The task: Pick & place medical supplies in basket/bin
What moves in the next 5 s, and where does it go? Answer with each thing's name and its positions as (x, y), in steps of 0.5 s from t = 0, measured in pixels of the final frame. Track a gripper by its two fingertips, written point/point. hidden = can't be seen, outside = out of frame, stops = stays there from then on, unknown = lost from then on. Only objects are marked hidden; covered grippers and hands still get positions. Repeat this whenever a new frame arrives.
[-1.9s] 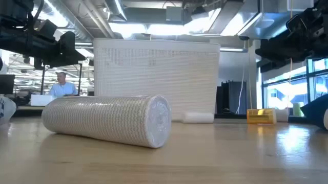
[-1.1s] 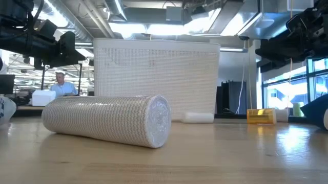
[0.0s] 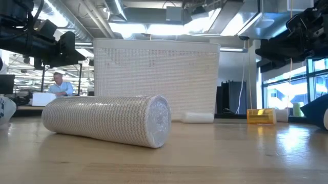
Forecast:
robot's left gripper: (79, 63)/(86, 59) (79, 63)/(86, 59) (79, 63)/(86, 59) (79, 63)/(86, 59) (76, 63)/(83, 60) (87, 38)/(91, 32) (123, 10)/(123, 6) (125, 48)/(118, 45) (121, 99)/(111, 100) (112, 118)/(103, 119) (125, 47)/(122, 45)
robot's right gripper: (260, 45)/(256, 50) (258, 48)/(254, 49) (256, 41)/(253, 46) (256, 40)/(253, 47) (252, 45)/(252, 50) (252, 46)/(252, 52) (251, 49)/(252, 54) stops

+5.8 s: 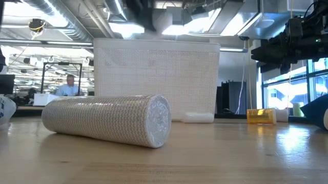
robot's left gripper: (153, 35)/(155, 35) (140, 91)/(140, 93) (138, 97)/(138, 100) (137, 86)/(137, 91) (136, 76)/(135, 82) (136, 22)/(138, 23) outside outside stops
robot's right gripper: (252, 50)/(252, 55) (252, 50)/(252, 55) (252, 50)/(252, 55) (252, 50)/(252, 55) (252, 50)/(252, 55) (252, 50)/(252, 55) (258, 17)/(255, 24) outside/(265, 0) outside/(265, 2) outside/(262, 10) (252, 16)/(264, 25)

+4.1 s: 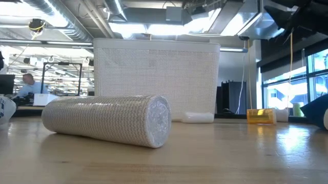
short beige bandage roll: (278, 116) (278, 116) (278, 116) (278, 116) (278, 116) (278, 116) (278, 116) (278, 110) (249, 49) (192, 6) hidden
robot's right gripper: outside/(265, 3) outside/(262, 10) (255, 26)/(269, 30) (274, 62)/(287, 59) (274, 99)/(284, 93) (278, 110)/(284, 104) (283, 117)/(287, 111) (290, 111)/(291, 111) (258, 57)/(258, 57) outside (149, 54)/(149, 54)

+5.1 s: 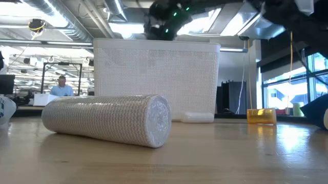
robot's left gripper: outside outside outside (113, 2)/outside (107, 7)/(109, 2) (96, 36)/(98, 31) (94, 65)/(96, 62) (95, 66)/(97, 63) (94, 67)/(98, 61) (95, 69)/(102, 59) (93, 84)/(97, 78)
robot's right gripper: (149, 63)/(149, 63) (145, 96)/(145, 96) (141, 102)/(142, 101) (137, 97)/(143, 97) (155, 43)/(160, 46) outside outside outside outside outside outside

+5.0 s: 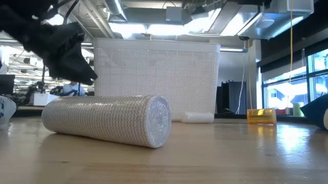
white perforated basket: (156, 80) (156, 80) (159, 80) (165, 80) (169, 80) stops
robot's left gripper: (93, 84)/(97, 78) (91, 94)/(93, 91) (104, 84)/(104, 81) (111, 105)/(108, 106) (109, 107)/(106, 111) (93, 88)/(95, 87) (92, 77)/(93, 69) (77, 71)/(73, 49) (76, 86)/(67, 79) (74, 111)/(58, 114) (73, 117)/(62, 120)
robot's right gripper: outside outside outside/(250, 1) outside/(250, 2) outside/(249, 5) outside/(250, 6) (247, 6)/(253, 12) (250, 11)/(255, 16) stops

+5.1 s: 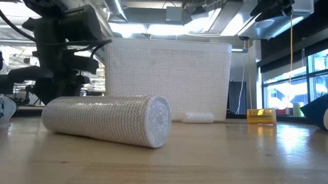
small white gauze roll: hidden (115, 35) (146, 23) hidden hidden hidden hidden hidden hidden hidden hidden
robot's left gripper: (72, 117)/(62, 119) (90, 67)/(84, 64) (150, 2)/outside (184, 54)/(187, 52) (192, 93)/(194, 94) (191, 102)/(193, 104) (190, 101)/(194, 104) (187, 69)/(192, 71) (174, 6)/(179, 3) (168, 2)/outside (165, 8)/(169, 5)
robot's right gripper: (251, 13)/(256, 18) (251, 13)/(256, 18) (251, 13)/(256, 18) (249, 14)/(255, 19) (247, 16)/(253, 22) (244, 21)/(250, 26) (239, 20)/(244, 28) (262, 39)/(269, 46) (259, 83)/(261, 86) (258, 105)/(259, 105) (255, 106)/(255, 107)

